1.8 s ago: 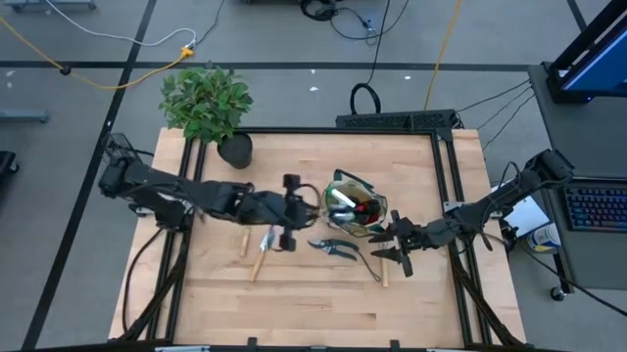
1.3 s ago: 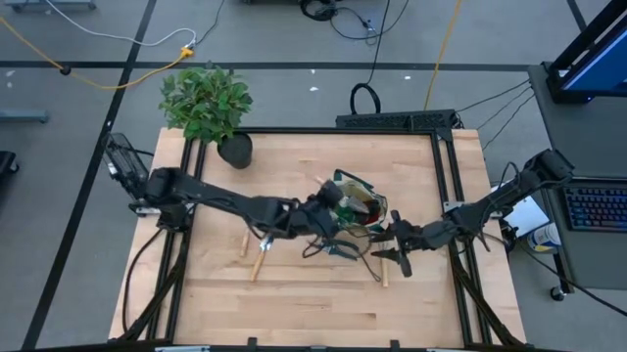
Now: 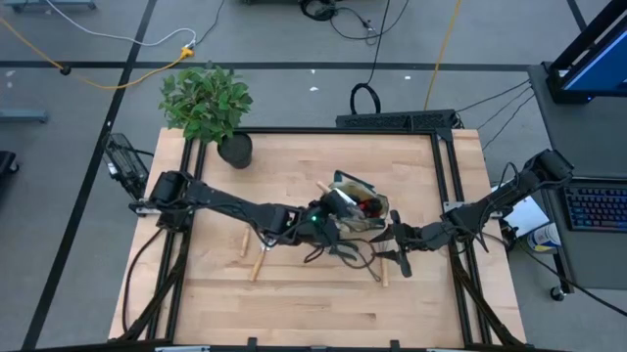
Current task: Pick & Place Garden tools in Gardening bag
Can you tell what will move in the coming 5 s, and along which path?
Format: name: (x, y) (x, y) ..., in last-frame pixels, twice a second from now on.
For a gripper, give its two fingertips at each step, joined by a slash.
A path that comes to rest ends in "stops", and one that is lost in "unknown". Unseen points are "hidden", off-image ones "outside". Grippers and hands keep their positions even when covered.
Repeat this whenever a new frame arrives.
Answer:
wide trowel with wooden handle: (339, 198) (335, 195) (335, 199) (335, 200) (337, 204) (337, 207) (336, 206) (335, 205) (335, 208) stops
robot's left gripper: (338, 195)/(336, 197) (336, 190)/(334, 192) (336, 196)/(334, 198) (338, 196)/(336, 199) (343, 199)/(341, 201) (346, 203)/(344, 206) (340, 196)/(337, 198) (336, 198)/(333, 198) (347, 205)/(340, 206) (348, 208)/(342, 211) (333, 183)/(330, 188)

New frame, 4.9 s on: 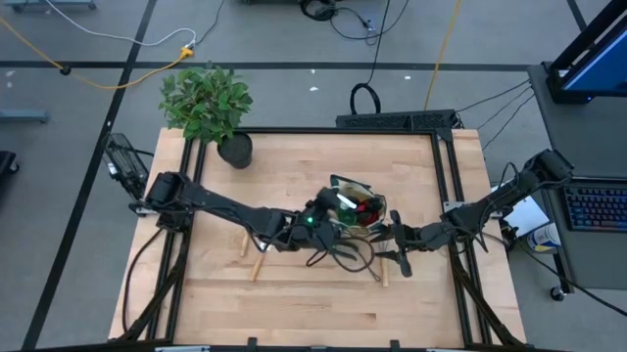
narrow trowel with wooden handle: (263, 254) (263, 254) (263, 254) (263, 254) (263, 254) (268, 252) (278, 249) (288, 246) (309, 213) (327, 195) (345, 202)
robot's left gripper: (337, 187)/(333, 192) (299, 165)/(300, 175) (268, 181)/(270, 191) (260, 228)/(264, 236) (253, 254)/(259, 260) (255, 261)/(260, 267) (257, 261)/(259, 265) (278, 245)/(279, 249) (307, 192)/(307, 195) (320, 185)/(317, 187) (339, 181)/(337, 183)

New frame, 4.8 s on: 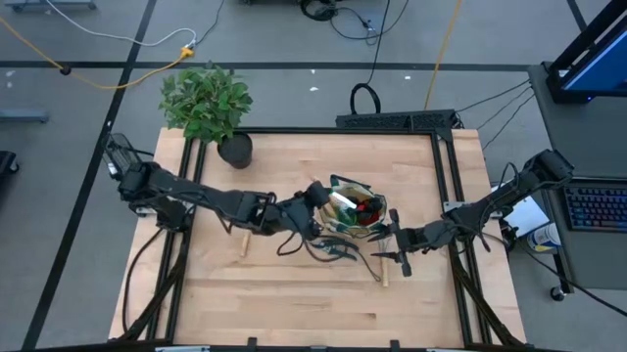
narrow trowel with wooden handle: (334, 198) (361, 209) (378, 214) (390, 216) (393, 217) (394, 216) (394, 217) (393, 216) (386, 198) (362, 192) (364, 203)
robot's left gripper: (331, 189)/(328, 191) (344, 191)/(342, 194) (378, 209)/(378, 214) (384, 213)/(384, 218) (387, 212)/(387, 217) (387, 211)/(387, 216) (389, 212)/(389, 217) (381, 203)/(382, 216) (335, 187)/(338, 199) (295, 166)/(299, 177) (290, 168)/(294, 178)
robot's right gripper: (371, 254)/(368, 242) (367, 228)/(369, 216) (370, 219)/(372, 207) (372, 217)/(374, 205) (371, 216)/(373, 204) (373, 223)/(373, 210) (374, 219)/(374, 212) (369, 213)/(370, 208) (374, 185)/(377, 181) (379, 174)/(380, 171) (384, 176)/(382, 175)

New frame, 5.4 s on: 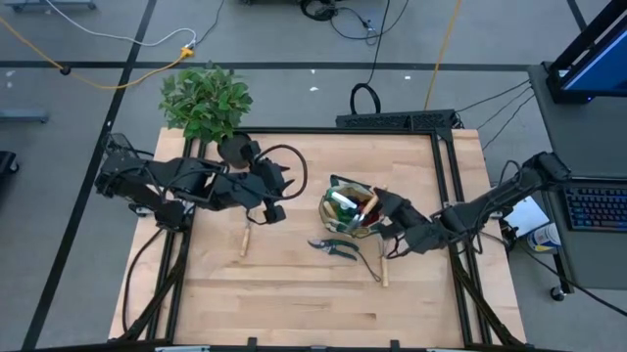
narrow trowel with wooden handle: (365, 211) (367, 203) (362, 209) (362, 208) (360, 219) (360, 224) (361, 224) (362, 224) (362, 224) (362, 223) (355, 221)
robot's right gripper: (377, 189)/(375, 189) (382, 182)/(380, 181) (373, 188)/(372, 187) (376, 184)/(374, 184) (365, 193)/(362, 195) (371, 177)/(374, 173) (374, 191)/(379, 184) (368, 198)/(371, 189) (375, 232)/(375, 217) (382, 225)/(383, 214) (372, 217)/(373, 213)

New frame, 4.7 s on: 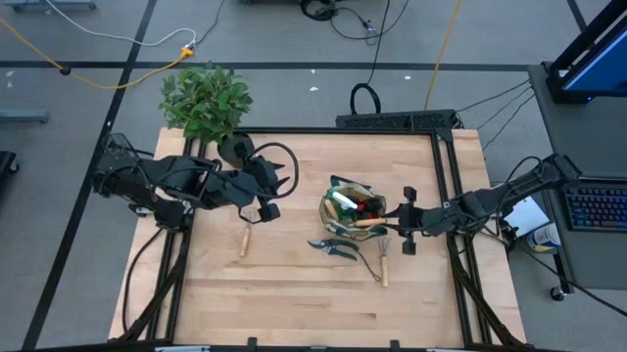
green and cream gardening bag: (353, 208) (342, 207) (342, 192) stops
wide trowel with wooden handle: (333, 214) (321, 208) (324, 190) stops
narrow trowel with wooden handle: (362, 223) (351, 219) (346, 206) stops
robot's left gripper: (285, 165)/(289, 175) (285, 165)/(289, 175) (285, 165)/(289, 176) (287, 168)/(291, 179) (303, 184)/(306, 193) (300, 183)/(303, 192) (273, 195)/(277, 203) stops
robot's right gripper: (381, 223)/(381, 217) (367, 217)/(367, 213) (361, 206)/(361, 198) (374, 209)/(373, 197) (372, 206)/(371, 197) (367, 226)/(364, 214) (374, 258)/(372, 246) (383, 269)/(387, 263) (382, 267)/(389, 263) (379, 261)/(385, 258) (377, 249)/(377, 249)

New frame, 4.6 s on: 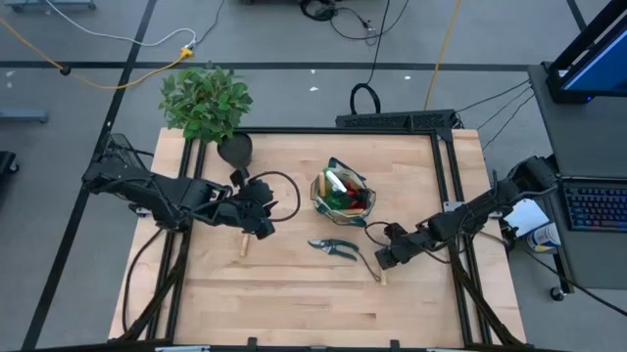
green and cream gardening bag: (343, 194) (343, 194) (343, 194) (343, 194) (343, 194) (343, 194) (343, 194) (343, 194) (334, 214) (325, 228) (319, 211)
hand rake with wooden handle: (382, 261) (376, 256) (371, 251) (371, 251) (371, 251) (371, 251) (371, 251) (365, 251) (349, 225) (336, 202) (337, 198)
robot's right gripper: (380, 258)/(384, 256) (379, 252)/(379, 252) (370, 258)/(372, 253) (365, 236)/(367, 227) (375, 252)/(379, 245) (369, 260)/(376, 251) (376, 258)/(382, 250) (379, 254)/(381, 251) (353, 225)/(354, 221) (337, 205)/(337, 201) (334, 192)/(335, 187)

